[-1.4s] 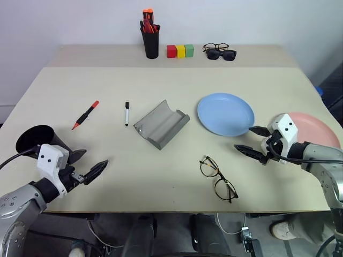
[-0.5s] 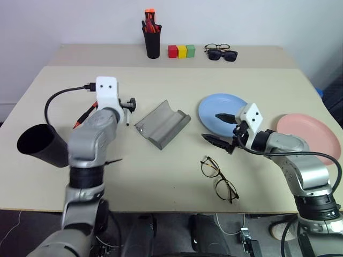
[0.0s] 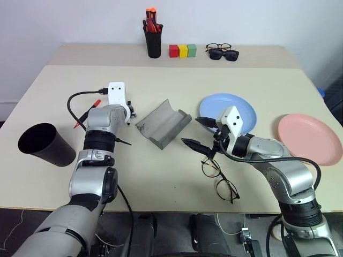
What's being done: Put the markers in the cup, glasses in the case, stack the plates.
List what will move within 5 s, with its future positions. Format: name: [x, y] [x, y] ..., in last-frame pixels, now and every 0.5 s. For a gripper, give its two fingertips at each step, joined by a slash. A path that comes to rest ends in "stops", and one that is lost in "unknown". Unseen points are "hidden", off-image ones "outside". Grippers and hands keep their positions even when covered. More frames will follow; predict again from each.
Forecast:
red and black marker: [86, 115] [86, 115] [86, 115] [86, 115] [84, 115] [83, 115] [81, 114] [36, 35] [13, 115] hidden [46, 139]
left gripper: [121, 115]/[129, 115] [81, 114]/[97, 111] [41, 113]/[66, 108] [10, 105]/[39, 100] [34, 109]/[54, 105] [57, 113]/[70, 110] [78, 115]/[83, 114] [33, 40]/[40, 37] [12, 120]/[19, 118] [13, 101]/[42, 96] [151, 130]/[169, 142]
right gripper: [181, 139]/[195, 118] [176, 139]/[189, 117] [171, 138]/[183, 116] [167, 138]/[178, 115] [167, 138]/[178, 115] [167, 137]/[178, 115] [167, 137]/[178, 115] [168, 133]/[180, 112] [160, 132]/[168, 108] [163, 131]/[171, 107] [190, 134]/[202, 111]

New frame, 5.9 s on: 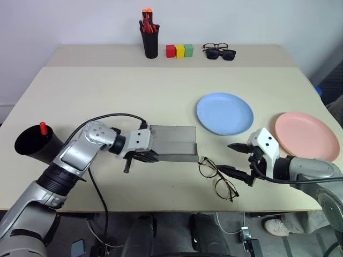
round tortoiseshell glasses: [218, 179] [220, 178] [222, 178] [223, 177] [223, 176] [222, 174] [209, 162] [186, 150] [178, 145] stops
left gripper: [156, 154]/[159, 161] [157, 145]/[157, 155] [150, 137]/[152, 145] [143, 128]/[147, 135] [147, 131]/[152, 138] [151, 133]/[155, 140] [142, 129]/[147, 135] [135, 123]/[140, 128] [144, 116]/[147, 117] [165, 122]/[168, 125] [173, 123]/[176, 126]
right gripper: [214, 166]/[227, 146] [220, 169]/[228, 154] [224, 166]/[229, 156] [228, 162]/[230, 157] [224, 171]/[226, 166] [220, 172]/[222, 169] [205, 164]/[207, 153] [181, 154]/[183, 134] [178, 147]/[183, 125] [194, 152]/[204, 129] [200, 152]/[209, 136]

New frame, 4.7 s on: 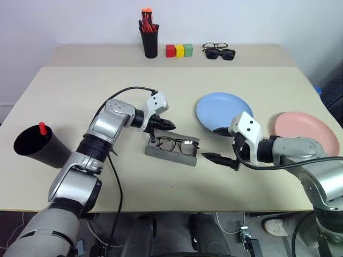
blue plate: [226, 115] [226, 115] [226, 115] [226, 115] [226, 115] [226, 115] [256, 104] [292, 108] [302, 124] [310, 137] [310, 137]
left gripper: [174, 125]/[176, 127] [173, 122]/[175, 124] [174, 119]/[176, 122] [171, 124]/[174, 126] [164, 147]/[166, 150] [161, 130]/[162, 133] [163, 122]/[164, 124] [166, 120]/[167, 122] [169, 121]/[171, 123] [171, 122]/[173, 124] [173, 125]/[174, 127]
right gripper: [201, 154]/[213, 131] [200, 151]/[206, 140] [197, 148]/[198, 145] [204, 141]/[205, 139] [225, 133]/[226, 131] [215, 138]/[223, 132] [241, 130]/[248, 123] [271, 132]/[278, 125] [276, 142]/[283, 135] [284, 150]/[296, 139] [263, 146]/[281, 143]

